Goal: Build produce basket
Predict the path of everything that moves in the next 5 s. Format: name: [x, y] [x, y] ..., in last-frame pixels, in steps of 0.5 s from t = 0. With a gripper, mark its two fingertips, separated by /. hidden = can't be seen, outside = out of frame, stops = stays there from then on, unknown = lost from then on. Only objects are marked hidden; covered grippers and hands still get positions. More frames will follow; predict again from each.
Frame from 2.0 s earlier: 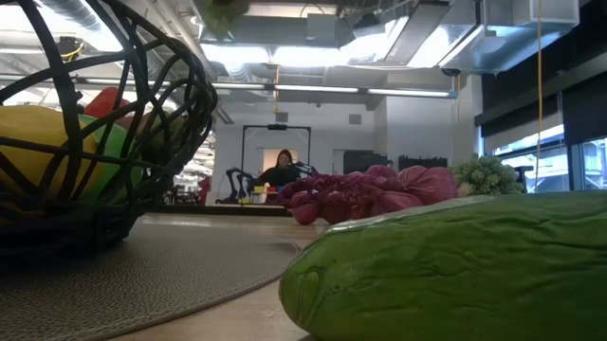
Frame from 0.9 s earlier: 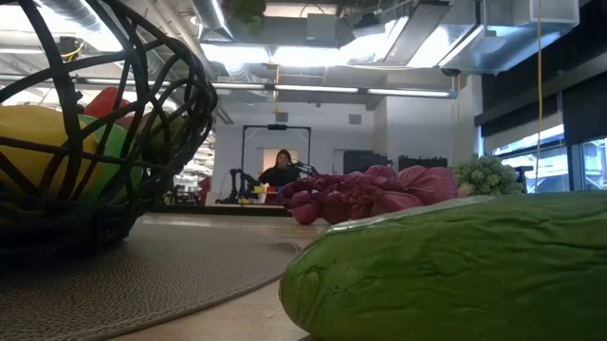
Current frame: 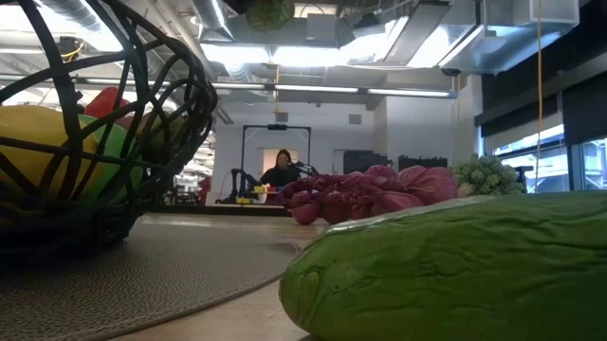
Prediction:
red grape bunch with leaves: [269, 11] [266, 6] [265, 6] [264, 6] [263, 7] [163, 49] [242, 36] hidden hidden hidden hidden
robot's left gripper: [257, 9]/[250, 14] [258, 8]/[248, 11] [261, 5]/[252, 8] [260, 9]/[258, 10] [260, 7]/[260, 7] [253, 11]/[253, 11] outside outside outside outside outside

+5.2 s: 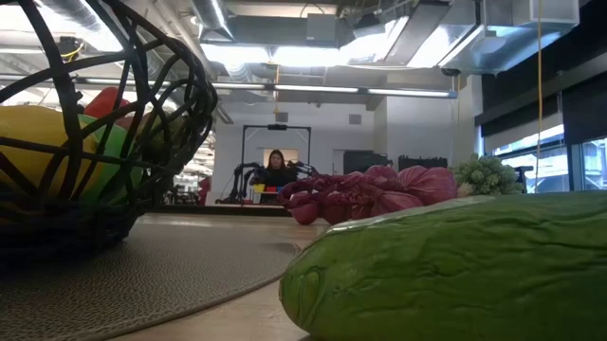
red grape bunch with leaves: hidden [37, 25] [54, 50] [40, 52] [27, 49] [13, 45] [15, 42] [32, 44] [43, 55] [59, 64] [72, 72]

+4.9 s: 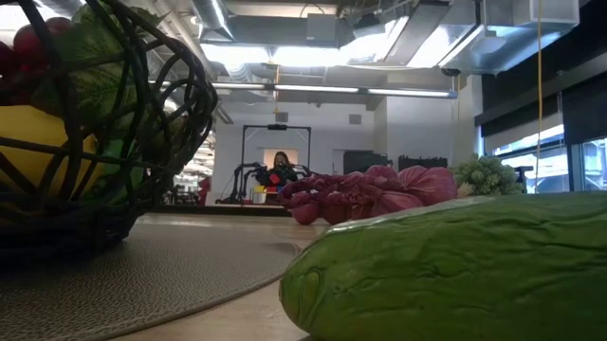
robot's left gripper: outside [179, 1]/outside [153, 18]/[152, 12] [144, 4]/outside outside outside outside outside outside outside outside
robot's right gripper: outside outside outside/[380, 18] [400, 3]/[391, 28] outside outside outside outside outside/[558, 147] [601, 118]/[514, 180] outside/[547, 271]

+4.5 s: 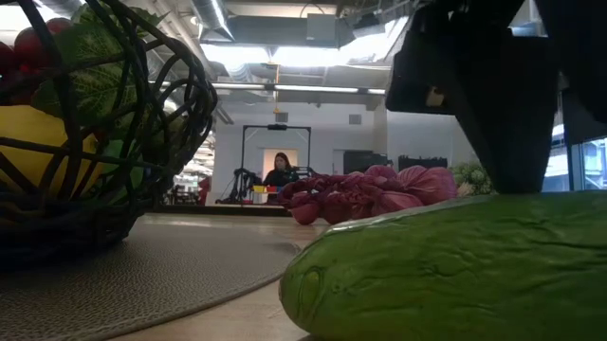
green cucumber: [465, 268] [458, 271] [451, 275] [430, 150] [400, 72] [363, 25] hidden hidden hidden hidden hidden
robot's right gripper: [601, 118]/[514, 180] outside/[547, 271] [548, 237]/[535, 244] [389, 135]/[388, 143] outside/[374, 1] outside outside outside outside outside outside

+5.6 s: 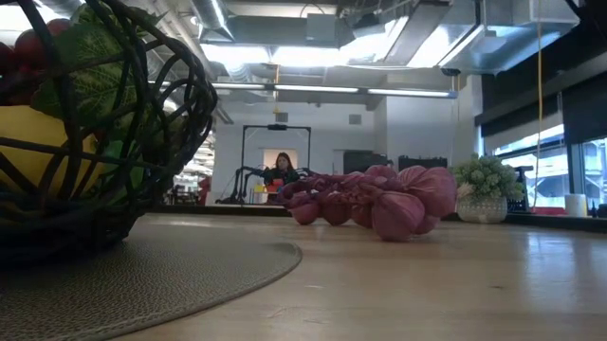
light green vegetable: hidden hidden hidden hidden hidden hidden hidden hidden hidden [344, 140] [311, 92]
robot's left gripper: outside outside [202, 12]/[205, 7] [202, 30]/[205, 27] [201, 36]/[205, 33] [199, 40]/[204, 37] [198, 41]/[203, 38] [198, 41]/[203, 38] [197, 41]/[202, 38] [193, 43]/[196, 40] [208, 46]/[204, 44]
robot's right gripper: outside [352, 48]/[352, 48] [363, 85]/[368, 88] [357, 135]/[373, 140] [360, 188]/[377, 190] [365, 205]/[382, 205] [360, 213]/[377, 214] [366, 217]/[373, 217] [360, 197]/[367, 199] [338, 146]/[344, 151] [286, 79]/[289, 87]

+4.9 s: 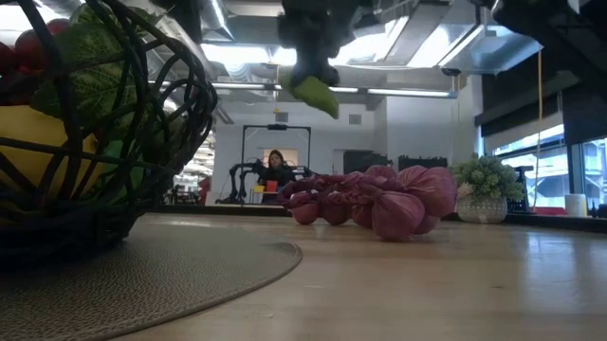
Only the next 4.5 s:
light green vegetable: [311, 92] hidden hidden hidden [10, 23] [8, 29] [14, 33] hidden hidden hidden
robot's left gripper: [204, 43]/[201, 41] [195, 45]/[189, 41] outside outside outside outside outside outside outside outside
robot's right gripper: [294, 89]/[298, 97] [226, 22]/[230, 34] outside outside outside outside/[8, 50] outside/[19, 56] outside outside outside

